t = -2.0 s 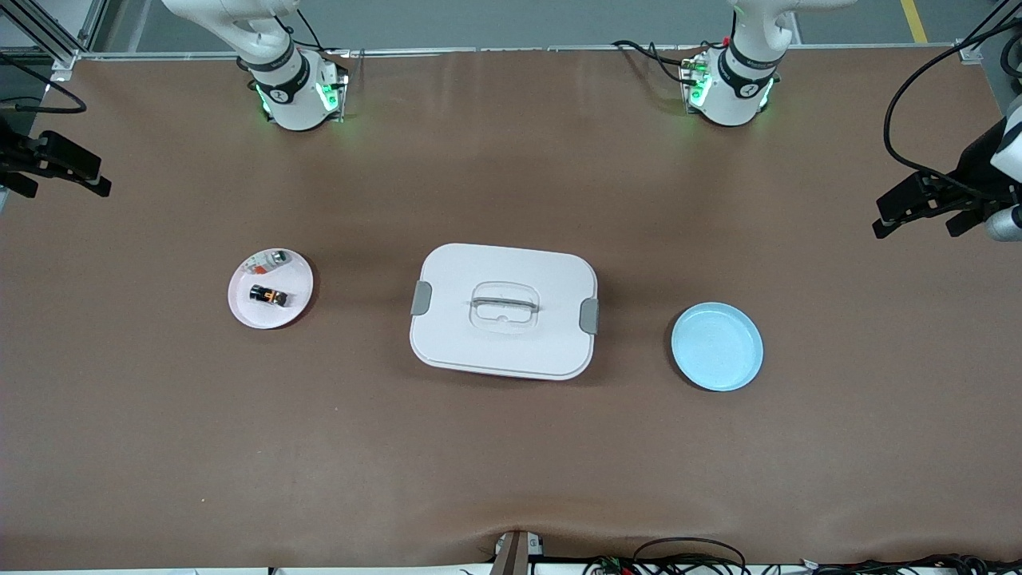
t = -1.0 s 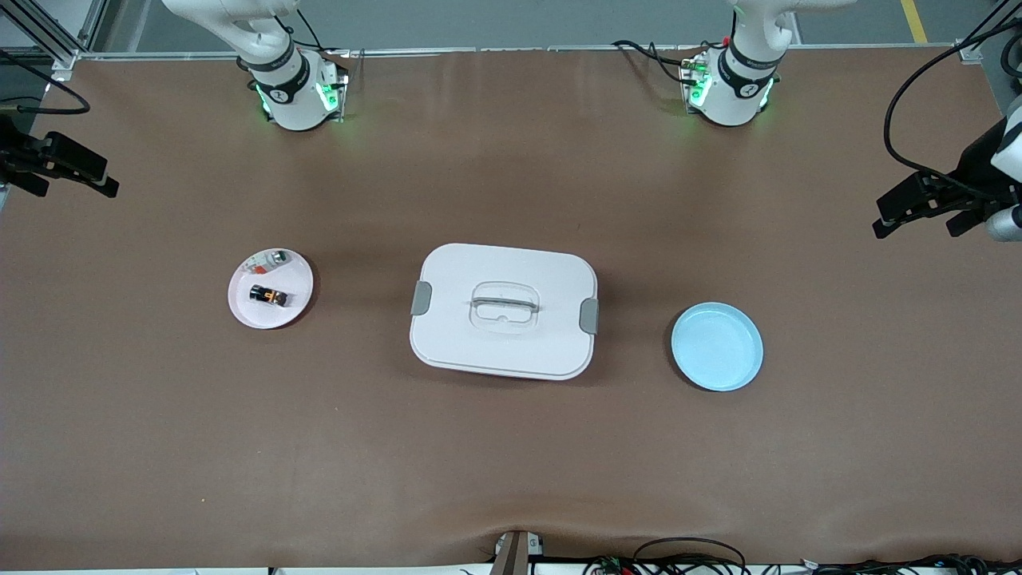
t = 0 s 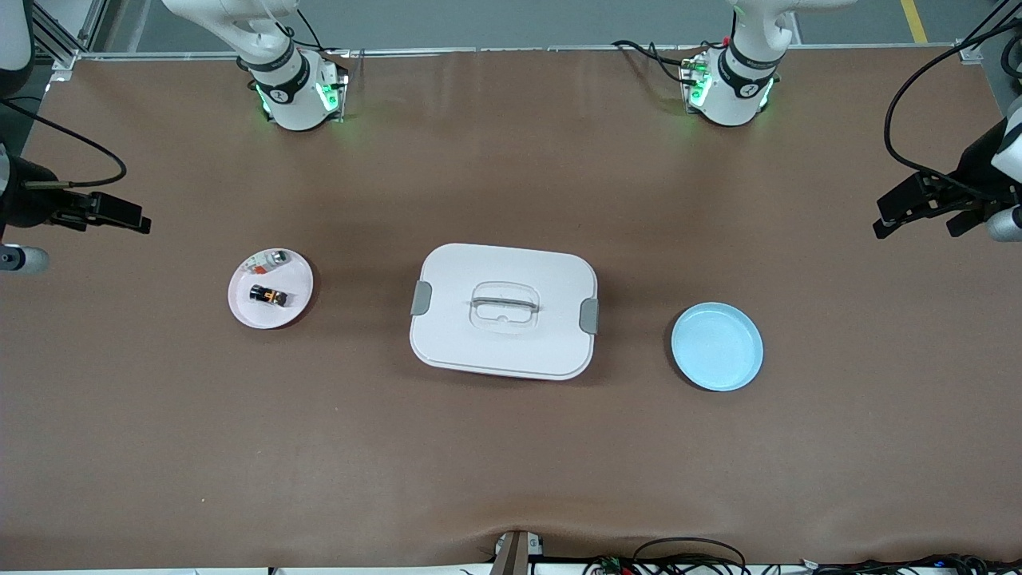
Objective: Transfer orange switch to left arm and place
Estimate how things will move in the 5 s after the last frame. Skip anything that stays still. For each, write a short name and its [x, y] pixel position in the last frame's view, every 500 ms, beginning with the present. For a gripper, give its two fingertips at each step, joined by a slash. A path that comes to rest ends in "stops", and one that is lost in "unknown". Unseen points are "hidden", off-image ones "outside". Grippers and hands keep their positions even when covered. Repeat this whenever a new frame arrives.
robot's right gripper: [89, 224]/[147, 227] [103, 244]/[160, 247] [143, 273]/[196, 276] [177, 284]/[224, 290] [204, 294]/[249, 299] [215, 294]/[257, 301] [228, 291]/[268, 299] [238, 293]/[276, 302] [247, 295]/[284, 303] [251, 294]/[289, 302] [257, 294]/[285, 300]

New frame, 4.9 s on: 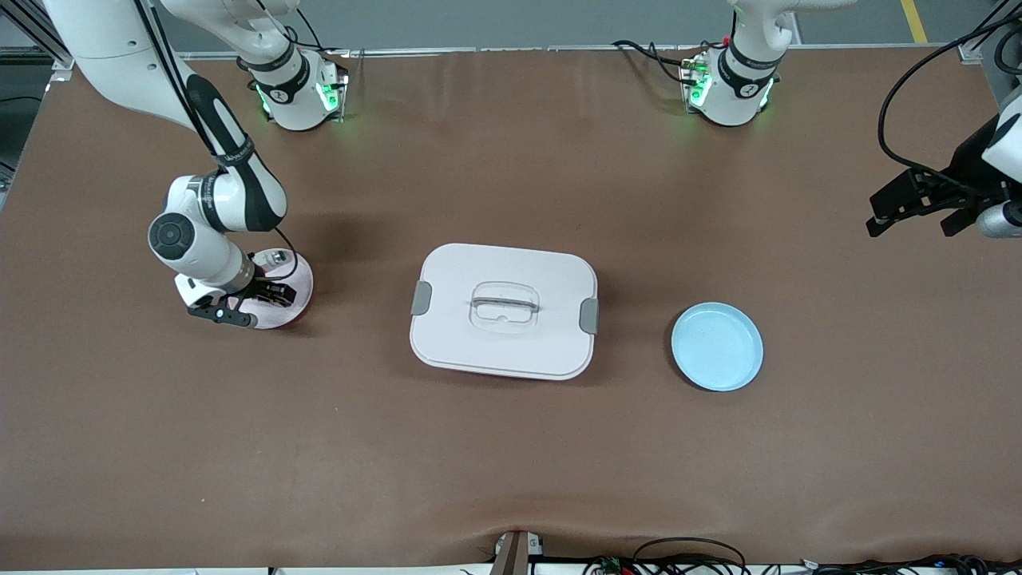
orange and black switch: [268, 295] [272, 293] [281, 290] [304, 283] [370, 272] [416, 268] [449, 266] [478, 263] [488, 257] [509, 254] [512, 259]
robot's left gripper: [872, 231]/[941, 231] [837, 224]/[897, 230] [741, 187]/[789, 209] [638, 179]/[681, 203] [554, 198]/[593, 218] [498, 226]/[535, 238] [471, 229]/[510, 237] [476, 246]/[514, 251] [475, 246]/[512, 251] [478, 251]/[515, 255] [481, 253]/[518, 257]
robot's right gripper: [254, 294]/[287, 301] [256, 285]/[284, 294] [264, 272]/[290, 286] [296, 262]/[316, 287] [376, 246]/[391, 278] [418, 239]/[428, 278] [468, 236]/[473, 278] [485, 230]/[489, 273] [494, 225]/[498, 268] [515, 222]/[517, 266] [516, 224]/[518, 268]

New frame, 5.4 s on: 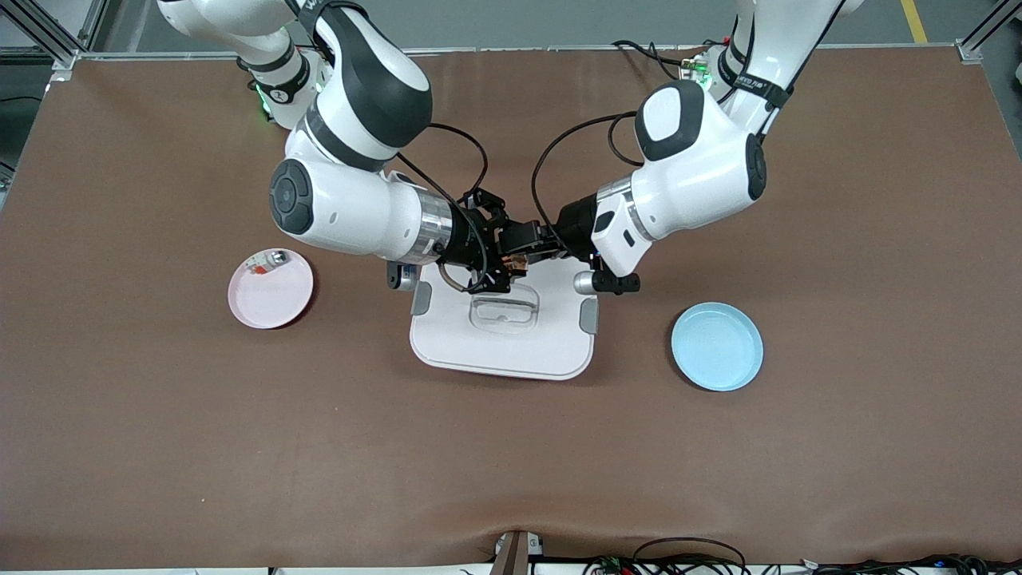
orange and black switch: [514, 262] [516, 266] [516, 268] [516, 267] [532, 266] [586, 248] [677, 207] [756, 194] [801, 217] [778, 266] [755, 306]
robot's left gripper: [488, 255]/[525, 258] [492, 257]/[516, 260] [497, 259]/[514, 261] [494, 257]/[511, 260] [503, 257]/[520, 260] [564, 239]/[584, 246] [657, 197]/[680, 205] [733, 182]/[760, 180] [777, 220]/[798, 207] [778, 279]/[786, 256] [754, 331]/[755, 310]
robot's right gripper: [519, 230]/[522, 272] [523, 235]/[525, 277] [521, 236]/[524, 278] [521, 229]/[524, 286] [490, 237]/[497, 293] [417, 235]/[446, 280] [321, 242]/[370, 260] [208, 271]/[261, 264] [143, 282]/[203, 278] [99, 282]/[159, 283] [76, 269]/[140, 269]

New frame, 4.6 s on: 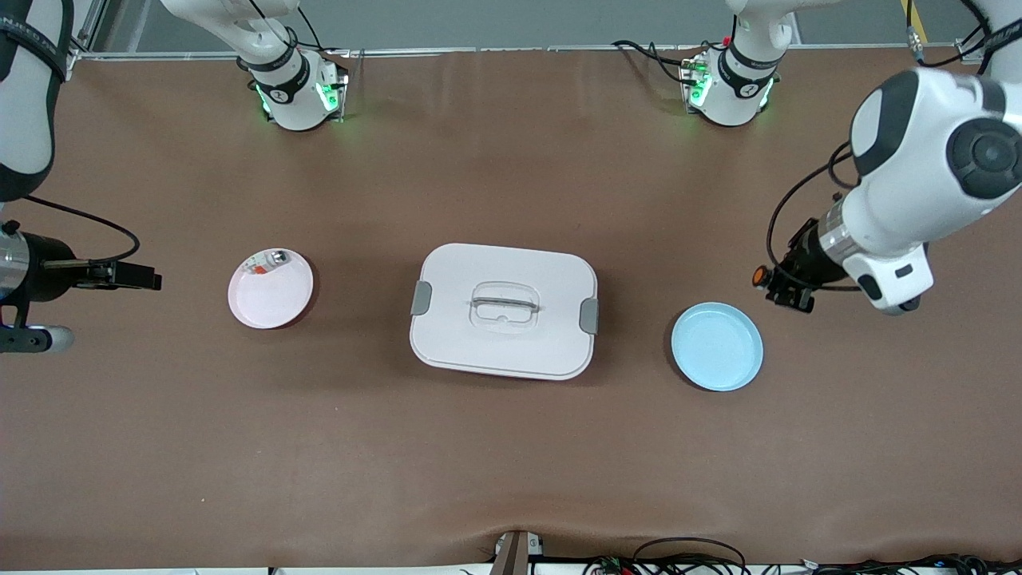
orange and black switch: [770, 280] [749, 315] [738, 326] [731, 332] [725, 337] stops
robot's left gripper: [772, 299]/[777, 276] [751, 335]/[751, 315] [741, 338]/[742, 319] [733, 347]/[734, 328] [727, 353]/[727, 334] [723, 350]/[722, 332] [724, 354]/[724, 329] [737, 379]/[735, 337] [739, 379]/[737, 337] [734, 369]/[752, 333] [722, 355]/[761, 340]
robot's right gripper: [96, 281]/[157, 282] [67, 265]/[131, 265] [44, 250]/[111, 251] [40, 225]/[105, 228] [41, 215]/[104, 218] [51, 206]/[112, 209] [52, 205]/[112, 208] [46, 213]/[113, 215] [45, 217]/[112, 214] [38, 214]/[103, 211] [38, 213]/[103, 211]

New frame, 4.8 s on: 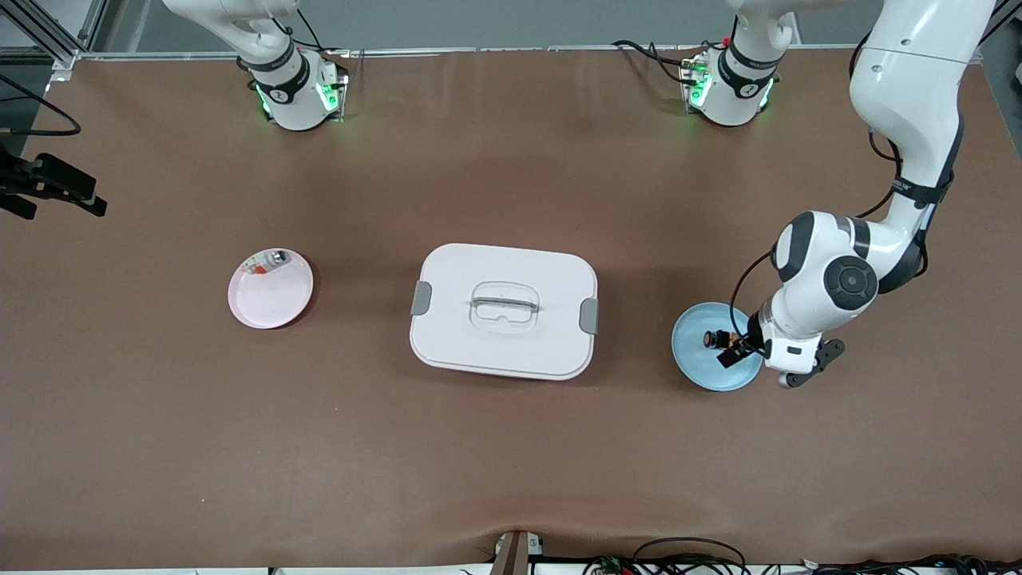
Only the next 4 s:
robot's left gripper: [725, 360]/[757, 335] [729, 353]/[772, 346] [757, 356]/[805, 353] [802, 358]/[854, 353] [831, 330]/[888, 324] [850, 309]/[911, 302] [865, 270]/[930, 267] [869, 239]/[936, 236] [870, 228]/[938, 225]

